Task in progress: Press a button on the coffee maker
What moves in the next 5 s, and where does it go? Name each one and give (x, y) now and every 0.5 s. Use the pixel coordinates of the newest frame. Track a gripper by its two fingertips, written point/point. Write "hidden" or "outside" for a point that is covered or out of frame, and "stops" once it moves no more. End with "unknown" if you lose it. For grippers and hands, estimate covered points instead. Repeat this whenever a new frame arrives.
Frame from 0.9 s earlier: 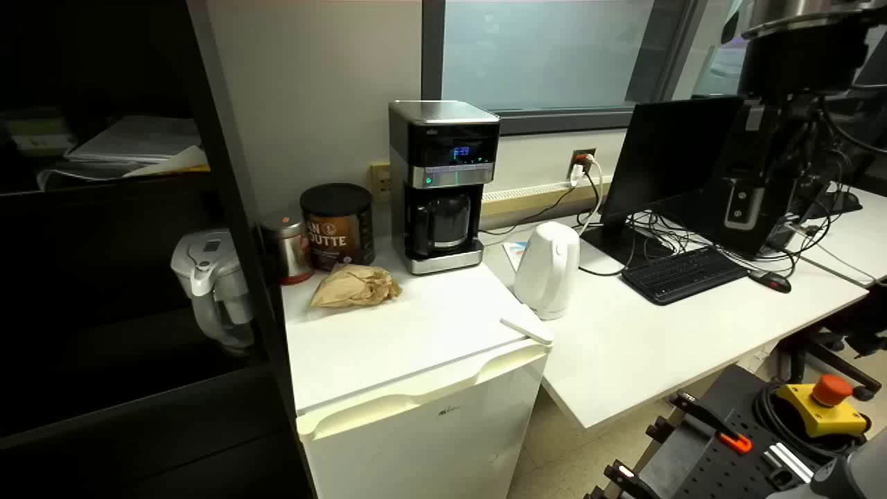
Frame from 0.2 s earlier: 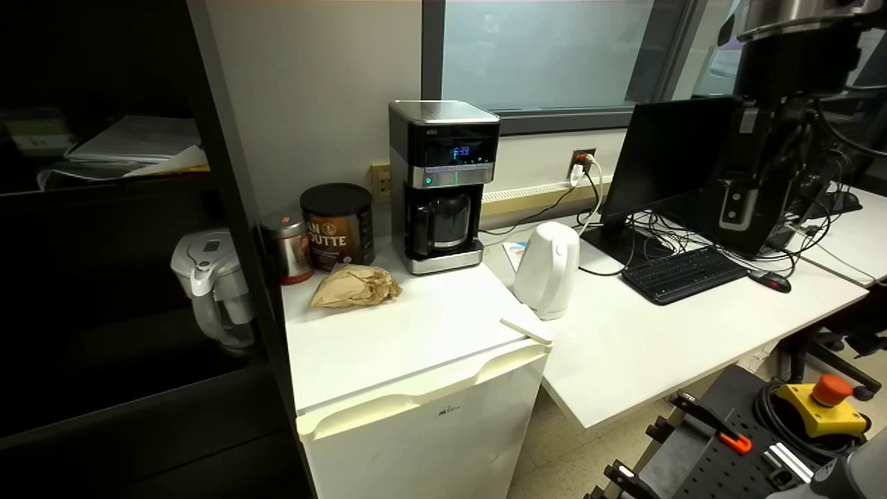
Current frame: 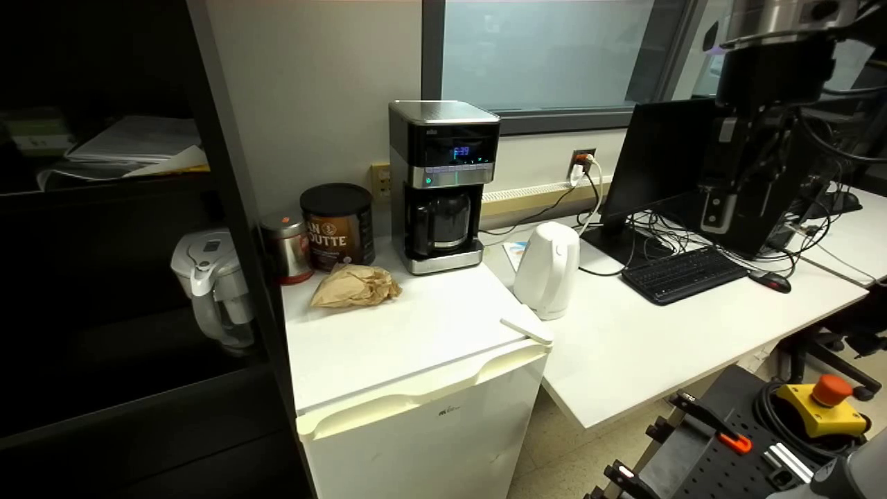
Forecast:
gripper: (746, 215)/(712, 230) (707, 207)/(678, 237) (657, 186)/(633, 222) (587, 183)/(577, 202) (540, 184)/(540, 185) (517, 170)/(517, 171) (497, 173)/(497, 173) (487, 170)/(487, 170) (483, 170)/(483, 170) (481, 170)/(481, 170) (479, 182)/(478, 182)

